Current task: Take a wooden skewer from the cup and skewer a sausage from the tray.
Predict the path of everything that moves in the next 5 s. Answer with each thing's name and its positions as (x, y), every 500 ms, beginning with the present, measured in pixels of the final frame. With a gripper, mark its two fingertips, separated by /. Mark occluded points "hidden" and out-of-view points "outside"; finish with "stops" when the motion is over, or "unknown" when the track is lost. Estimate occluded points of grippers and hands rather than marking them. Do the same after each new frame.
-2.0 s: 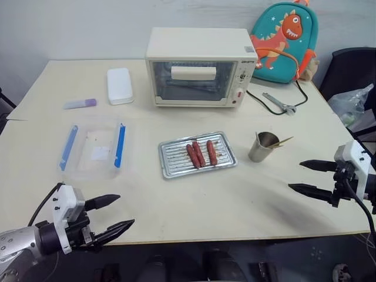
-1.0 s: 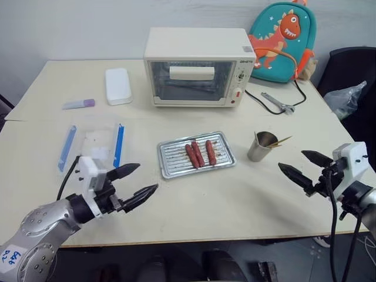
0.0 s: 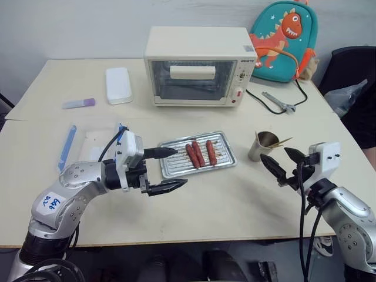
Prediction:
wooden skewer: (273, 145) (273, 145) (273, 145) (269, 144) (262, 143) (270, 122) (249, 100) (213, 104) (209, 104) (204, 106) (204, 102)
steel cup: (263, 147) (263, 147) (263, 147) (260, 146) (250, 146) stops
wooden skewer: (258, 145) (258, 145) (258, 145) (256, 143) (251, 137) (254, 139) (259, 140) stops
left gripper: (178, 152)/(188, 180) (181, 150)/(190, 179) (184, 148)/(193, 178) (186, 144)/(196, 175) (187, 142)/(196, 173) (186, 140)/(195, 170) (186, 125)/(198, 155) (191, 104)/(206, 131) (196, 102)/(207, 119) (203, 100)/(209, 109) (207, 99)/(210, 104)
right gripper: (284, 147)/(260, 155) (279, 138)/(255, 146) (269, 138)/(253, 142) (264, 134)/(262, 137) (265, 129)/(262, 132) (279, 101)/(277, 104) (265, 69)/(263, 73) (230, 71)/(228, 75) stops

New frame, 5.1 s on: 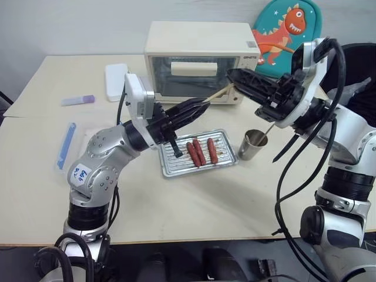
wooden skewer: (204, 102) (162, 113) (139, 135) (143, 134) (146, 134) (148, 133) (147, 133) (147, 132) (149, 130) stops
steel cup: (253, 145) (251, 145) hidden hidden hidden (252, 135) stops
wooden skewer: (260, 140) (259, 140) (260, 137) hidden hidden hidden hidden (247, 162) hidden hidden hidden
left gripper: (208, 99)/(210, 103) (154, 116)/(157, 120) (134, 135)/(136, 139) (137, 134)/(140, 138) (140, 134)/(143, 138) (143, 133)/(145, 137) (142, 133)/(145, 137) (142, 131)/(145, 135) (144, 130)/(146, 134) stops
right gripper: (228, 70)/(226, 75) (226, 95)/(224, 98) (214, 143)/(212, 145) (211, 136)/(210, 138) (210, 125)/(209, 128) (208, 121)/(206, 123) (199, 142)/(197, 145) (203, 145)/(198, 148) (210, 147)/(200, 152) (215, 149)/(203, 157) (214, 151)/(205, 158)

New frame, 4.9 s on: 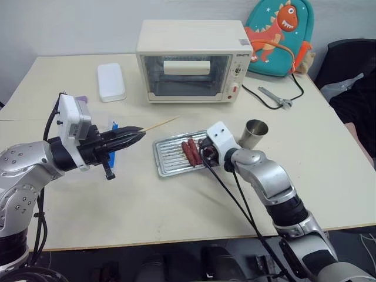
wooden skewer: (149, 129) (149, 129) (149, 129) (146, 139) (159, 150) (172, 152) stops
red sausage: (207, 150) (207, 151) (207, 151) (218, 147) (226, 153) (225, 158) (221, 155) (224, 151) (225, 155) stops
wooden skewer: hidden hidden hidden (240, 160) (244, 160) (246, 160) (248, 161) stops
left gripper: (143, 128)/(146, 133) (143, 128)/(146, 133) (143, 128)/(146, 132) (140, 138)/(141, 143) (151, 148)/(151, 153) (162, 149)/(162, 154) (164, 149)/(164, 154) (163, 146)/(163, 152) stops
right gripper: (214, 151)/(204, 159) (213, 152)/(205, 158) (212, 151)/(206, 157) (219, 143)/(215, 151) (225, 148)/(223, 157) (224, 153)/(223, 162) (221, 149)/(220, 159) (223, 146)/(222, 156) (225, 150)/(223, 160) stops

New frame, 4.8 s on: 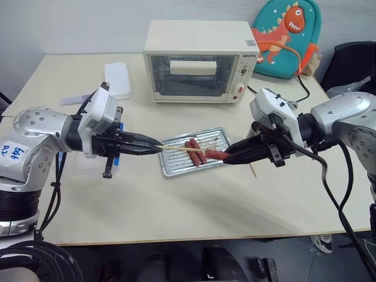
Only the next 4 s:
wooden skewer: (172, 148) (172, 150) (170, 147) (172, 148) (180, 151) (190, 154) (175, 153) (119, 140) (68, 137)
red sausage: (226, 157) (225, 157) (226, 155) (226, 155) (221, 157) (221, 161) (203, 156) (138, 126) (74, 122)
left gripper: (163, 145)/(163, 150) (163, 146)/(163, 152) (160, 144)/(160, 150) (162, 145)/(162, 150) (169, 147)/(169, 152) (181, 149)/(180, 155) (166, 149)/(166, 154) (111, 144)/(114, 148) (63, 145)/(67, 147)
right gripper: (224, 152)/(223, 162) (224, 152)/(223, 162) (226, 150)/(224, 160) (225, 150)/(223, 160) (220, 151)/(218, 161) (215, 153)/(214, 164) (213, 148)/(216, 166) (213, 114)/(213, 142) (204, 106)/(203, 135)

